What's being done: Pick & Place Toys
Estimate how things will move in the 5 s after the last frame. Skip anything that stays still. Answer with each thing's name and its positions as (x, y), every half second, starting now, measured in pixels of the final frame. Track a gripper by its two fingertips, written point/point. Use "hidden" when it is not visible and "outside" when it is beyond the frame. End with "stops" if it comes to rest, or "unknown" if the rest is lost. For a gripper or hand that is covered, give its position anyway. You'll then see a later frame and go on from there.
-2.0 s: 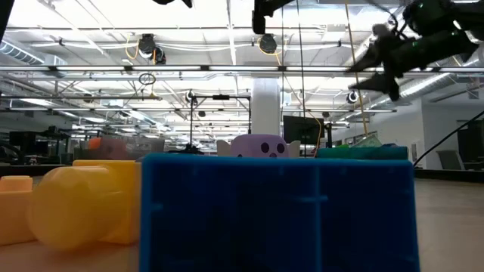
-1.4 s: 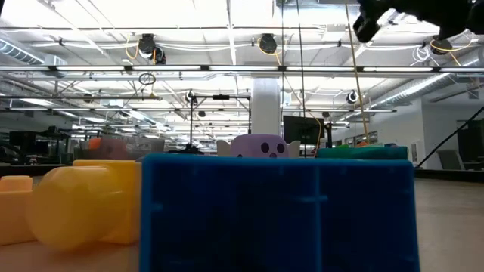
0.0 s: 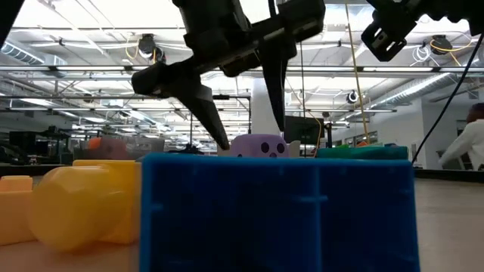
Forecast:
small blue block: hidden hidden hidden hidden hidden (263, 126) (306, 68) hidden hidden hidden hidden
robot's left gripper: (228, 146)/(280, 128) (227, 166)/(278, 152) (217, 178)/(267, 169) (199, 183)/(250, 178) (212, 183)/(238, 180) (240, 155)/(265, 148) (330, 43)/(347, 19) outside outside outside outside

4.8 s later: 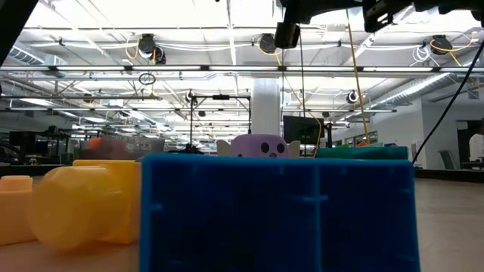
small blue block: hidden hidden (358, 85) (357, 125) (347, 144) stops
robot's left gripper: outside (350, 2)/outside outside outside outside outside outside outside (217, 52)/(229, 34) (240, 117)/(255, 102) (247, 149)/(261, 135)
robot's right gripper: outside outside (363, 71)/(363, 71) (363, 118)/(363, 118) (344, 119)/(347, 121) (308, 27)/(303, 46) (286, 65)/(274, 76) (267, 96)/(258, 109) (299, 122)/(290, 131) (318, 97)/(311, 109) (327, 97)/(321, 110)

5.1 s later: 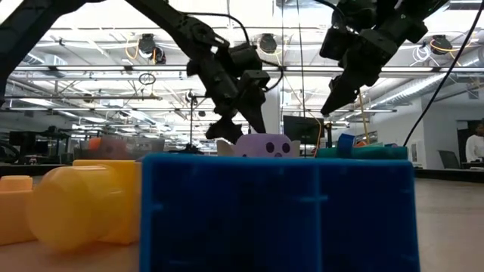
purple foam die: (263, 159) (274, 158) (275, 158) (272, 143) (244, 118) (172, 147) (112, 149) (85, 149) (66, 148) (51, 148) (51, 148)
robot's left gripper: (249, 153)/(263, 138) (251, 162)/(262, 150) (256, 150)/(264, 141) (260, 122)/(263, 120) (233, 92)/(233, 92) (178, 70)/(178, 70) (178, 61)/(184, 48) (133, 41)/(132, 9) outside outside (73, 22)/outside
robot's right gripper: (329, 99)/(322, 113) (329, 99)/(322, 113) (329, 99)/(323, 113) (328, 99)/(323, 113) (328, 99)/(323, 113) (322, 94)/(317, 109) (320, 92)/(316, 107) (321, 93)/(315, 107) (325, 69)/(310, 89) (332, 52)/(310, 73) (333, 48)/(311, 69)

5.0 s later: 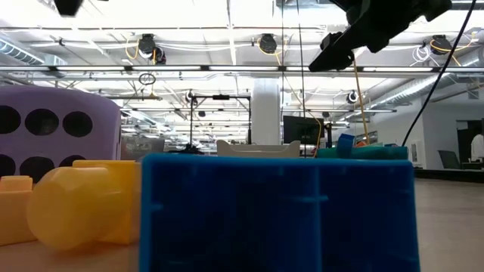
purple foam die: (51, 148) (51, 148) (51, 148) (51, 148) (51, 148) (51, 148) (51, 148) (53, 149) (110, 114) (136, 90) (134, 94)
robot's left gripper: (73, 22)/outside (84, 43)/outside (87, 45)/outside (84, 45)/outside (102, 59)/(76, 3) (90, 101)/(72, 78) (68, 142)/(42, 132) (79, 164)/(56, 157) (93, 147)/(95, 125) (134, 80)/(162, 56) (121, 95)/(155, 91)
robot's right gripper: (333, 48)/(311, 69) (331, 49)/(311, 70) (332, 50)/(311, 70) (332, 50)/(311, 70) (332, 52)/(312, 73) (345, 77)/(324, 96) (346, 77)/(324, 96) (342, 79)/(323, 97) (342, 79)/(323, 97) (328, 59)/(312, 83) (312, 43)/(302, 71)

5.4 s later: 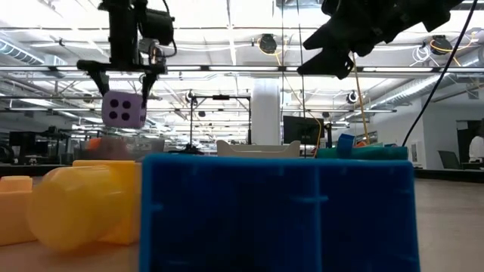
purple foam die: (124, 110) (133, 129) (134, 132) (134, 132) (130, 129) (137, 140) (149, 144) (164, 144) (174, 143) (169, 142) (167, 138)
clear plastic bin: (125, 154) (125, 154) (125, 154) (125, 154) (126, 154) (130, 154) (140, 153) (155, 152) (166, 152) (162, 152) (166, 152)
robot's left gripper: (108, 105)/(141, 106) (117, 125)/(151, 128) (119, 127)/(151, 130) (122, 128)/(150, 130) (120, 124)/(140, 125) (126, 138)/(145, 137) (150, 140)/(160, 137) (166, 144)/(173, 138) (175, 142)/(181, 134) (172, 141)/(180, 134) (180, 140)/(187, 134)
robot's right gripper: (303, 47)/(298, 71) (298, 52)/(296, 75) (298, 53)/(296, 76) (298, 53)/(296, 76) (296, 55)/(295, 77) (242, 54)/(245, 73) (207, 84)/(212, 95) (185, 108)/(190, 118) (184, 115)/(186, 120) (186, 129)/(186, 129) (179, 107)/(179, 107)

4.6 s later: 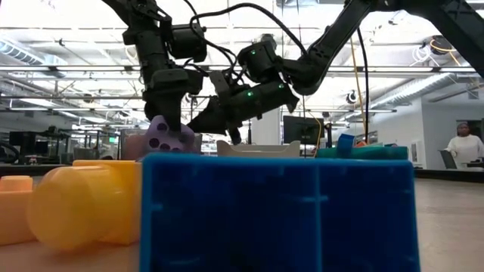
purple foam die: (168, 141) (167, 137) (166, 133) (169, 134) (177, 145) (184, 153) stops
clear plastic bin: (161, 152) (167, 152) (173, 153) stops
yellow block with round stud: (91, 205) (91, 205) (91, 205) (91, 205) (91, 205) (91, 205) (91, 205) (91, 205) (91, 205) (91, 205) (108, 192)
robot's left gripper: (173, 141)/(181, 133) (179, 140)/(186, 135) (181, 131)/(185, 122) (187, 117)/(191, 104) (190, 100)/(197, 84) (182, 64)/(190, 28) outside (47, 23)/outside (56, 138)/(56, 107) (96, 141)/(114, 115) (50, 192)/(65, 180)
robot's right gripper: (186, 128)/(186, 129) (181, 112)/(181, 112) (189, 130)/(189, 130) (190, 131)/(190, 131) (186, 74)/(186, 74) (236, 28)/(236, 28) outside outside outside stops

